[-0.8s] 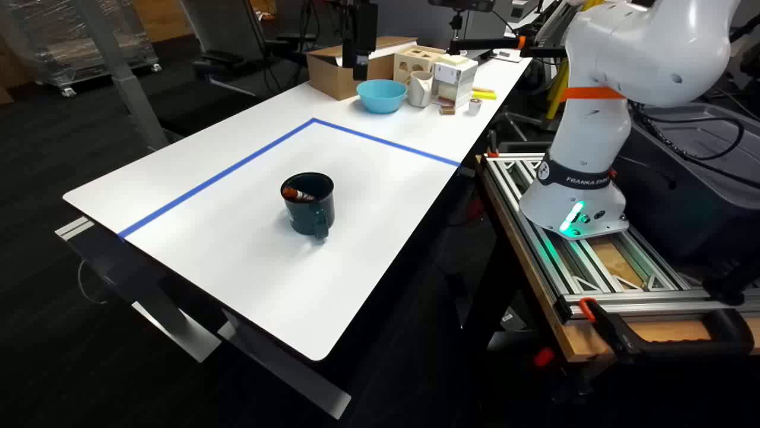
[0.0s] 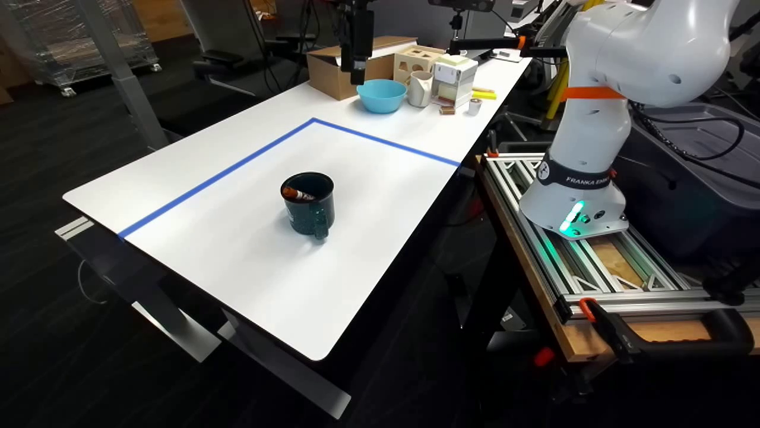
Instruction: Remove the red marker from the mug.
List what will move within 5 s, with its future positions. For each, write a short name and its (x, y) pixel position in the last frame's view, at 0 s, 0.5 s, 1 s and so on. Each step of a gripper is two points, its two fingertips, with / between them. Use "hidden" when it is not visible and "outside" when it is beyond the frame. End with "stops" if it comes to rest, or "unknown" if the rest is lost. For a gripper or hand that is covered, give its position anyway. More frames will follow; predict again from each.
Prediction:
gripper: (347, 72)/(358, 84) (321, 89)/(331, 103) (296, 111)/(310, 126) (283, 135)/(300, 152) (279, 148)/(295, 166) (280, 159)/(298, 176) (284, 164)/(307, 179) (286, 174)/(313, 188) (291, 183)/(311, 193) stops

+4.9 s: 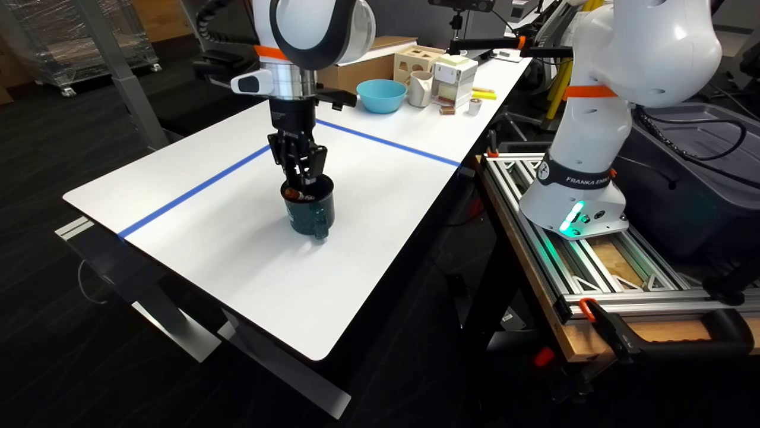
red marker: (304, 199) (301, 198) (299, 196) (296, 189) (297, 166) (305, 139) (313, 139) (312, 155) (310, 167) (306, 177) hidden
gripper: (294, 187)/(309, 194) (292, 191)/(308, 197) (291, 193)/(299, 196) (288, 188)/(294, 191) (290, 163)/(295, 166) (299, 130)/(303, 132) (309, 132)/(310, 134) (310, 152)/(310, 154) (307, 163)/(307, 165) (305, 166)/(304, 170) (306, 162)/(302, 172)

